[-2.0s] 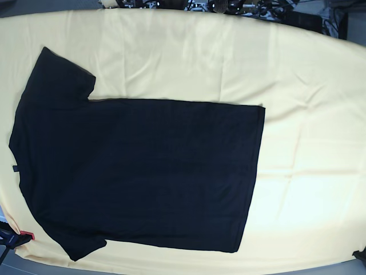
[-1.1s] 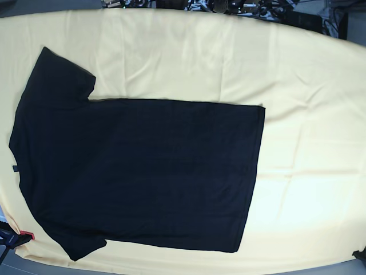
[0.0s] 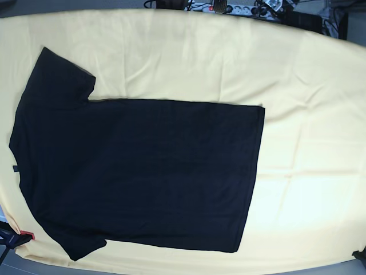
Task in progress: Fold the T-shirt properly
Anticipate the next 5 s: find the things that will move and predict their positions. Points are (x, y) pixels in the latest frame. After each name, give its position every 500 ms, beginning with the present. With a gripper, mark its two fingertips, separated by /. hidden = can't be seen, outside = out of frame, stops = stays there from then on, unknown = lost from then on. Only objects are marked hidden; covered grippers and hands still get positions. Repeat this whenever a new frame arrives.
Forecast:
black T-shirt: (128, 163) (128, 163) (128, 163) (128, 163) (128, 164) (127, 165) (126, 165) (132, 152) (143, 125) (143, 121) (142, 129)
robot's left gripper: outside (262, 31)/(262, 31) (271, 94)/(270, 92) (245, 108)/(242, 91) (240, 142)/(237, 126) (236, 139)/(235, 137) (236, 139)/(236, 137) (247, 114)/(246, 112) (265, 67)/(265, 65) (265, 47)/(265, 45) (254, 111)/(254, 109)
robot's right gripper: outside (80, 14)/(79, 15) (95, 74)/(94, 75) (92, 79)/(91, 80) (92, 79)/(91, 79) (86, 64)/(72, 75) (66, 77)/(62, 79) (61, 75)/(59, 76) (66, 35)/(64, 36) (55, 18)/(54, 19) (68, 88)/(67, 89)

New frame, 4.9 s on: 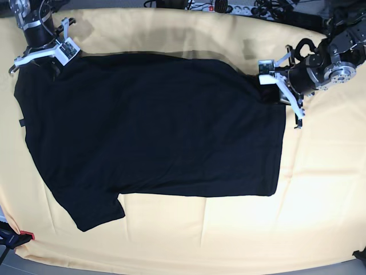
black T-shirt: (142, 127) (144, 137) (144, 139) (144, 139) (144, 140) (143, 140) (140, 143) (141, 135) (143, 114) (146, 90) (146, 87)
robot's left gripper: (257, 103)/(257, 101) (257, 127)/(256, 125) (258, 140)/(251, 123) (257, 100)/(257, 79) (258, 95)/(258, 73) (265, 115)/(262, 95) (264, 121)/(263, 119) (269, 112)/(269, 110) (272, 76)/(272, 73) (277, 42)/(278, 39) (279, 46)/(284, 22)
robot's right gripper: (61, 77)/(60, 78) (60, 114)/(58, 115) (69, 129)/(48, 143) (74, 93)/(55, 112) (71, 78)/(55, 94) (67, 83)/(53, 97) (58, 91)/(57, 92) (52, 90)/(51, 92) (52, 59)/(51, 61) (55, 31)/(53, 32) (52, 32)/(35, 49)

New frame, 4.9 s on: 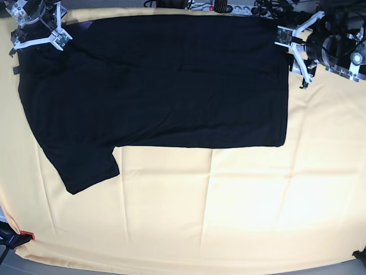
robot's left gripper: (278, 49)/(283, 25) (281, 70)/(283, 46) (283, 82)/(283, 58) (263, 37)/(266, 14) (248, 38)/(251, 19) (244, 43)/(244, 43) (239, 25)/(244, 5) (235, 29)/(235, 28) (236, 35)/(236, 34) (263, 35)/(263, 34) (274, 38)/(275, 37)
robot's right gripper: (55, 29)/(39, 47) (24, 52)/(6, 67) (28, 50)/(8, 64) (38, 46)/(18, 61) (37, 47)/(17, 62) (36, 49)/(16, 62) (36, 49)/(15, 62) (37, 50)/(16, 64) (37, 50)/(16, 64) (37, 50)/(16, 64) (40, 47)/(20, 61)

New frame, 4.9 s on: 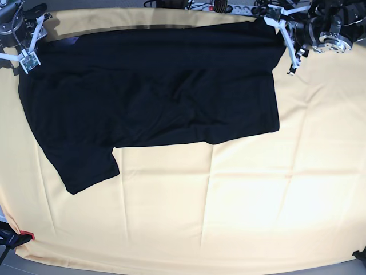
robot's left gripper: (273, 38)/(273, 37) (290, 38)/(290, 37) (285, 54)/(289, 34) (290, 98)/(286, 78) (292, 126)/(278, 109) (287, 127)/(269, 122) (267, 129)/(253, 126) (252, 124)/(252, 124) (271, 160)/(270, 159) (267, 144)/(267, 144) (265, 146)/(264, 145)
robot's right gripper: (36, 51)/(16, 64) (53, 37)/(34, 53) (53, 33)/(34, 49) (31, 41)/(11, 56) (9, 56)/outside (10, 57)/outside (11, 58)/outside (30, 87)/(8, 97) (41, 129)/(20, 135) (54, 150)/(42, 147) (56, 150)/(55, 150)

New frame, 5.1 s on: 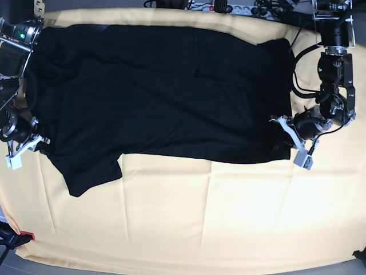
black T-shirt: (150, 96) (152, 108) (153, 120) (150, 106) (146, 95) (144, 92) (145, 92) (145, 92) (145, 92) (148, 90) (150, 89)
robot's left gripper: (265, 150)/(265, 150) (273, 180)/(272, 180) (258, 162)/(257, 162) (264, 129)/(263, 129) (269, 102)/(268, 101) (276, 92)/(276, 92) (283, 80)/(274, 63) (290, 87)/(279, 71) (290, 88)/(279, 72) (291, 89)/(280, 73) (292, 91)/(281, 75)
robot's right gripper: (55, 155)/(54, 155) (61, 183)/(59, 183) (51, 182)/(50, 182) (42, 150)/(41, 151) (33, 141)/(32, 141) (36, 139)/(34, 139) (52, 161)/(37, 166) (69, 154)/(51, 156) (74, 158)/(73, 158) (80, 159)/(79, 160) (69, 104)/(68, 104)

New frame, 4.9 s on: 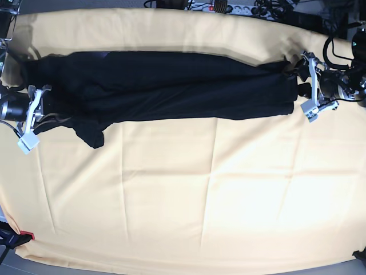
black T-shirt: (150, 89) (151, 89) (151, 88) (151, 89) (152, 90) (167, 93) (187, 96) (177, 95) (166, 93) stops
robot's left gripper: (290, 90)/(279, 74) (306, 94)/(295, 78) (312, 100)/(300, 83) (325, 123)/(307, 116) (291, 103)/(277, 101) (273, 96)/(272, 96) (312, 106)/(311, 106) (294, 100)/(293, 98) (240, 109)/(239, 108) (240, 114)/(230, 96) (277, 131)/(277, 130)
robot's right gripper: (72, 117)/(72, 118) (59, 90)/(58, 91) (52, 88)/(42, 100) (70, 95)/(70, 95) (70, 98)/(70, 98) (72, 99)/(72, 100) (72, 120)/(62, 126) (73, 110)/(64, 115) (78, 109)/(69, 113) (77, 110)/(68, 114) (65, 107)/(54, 111)

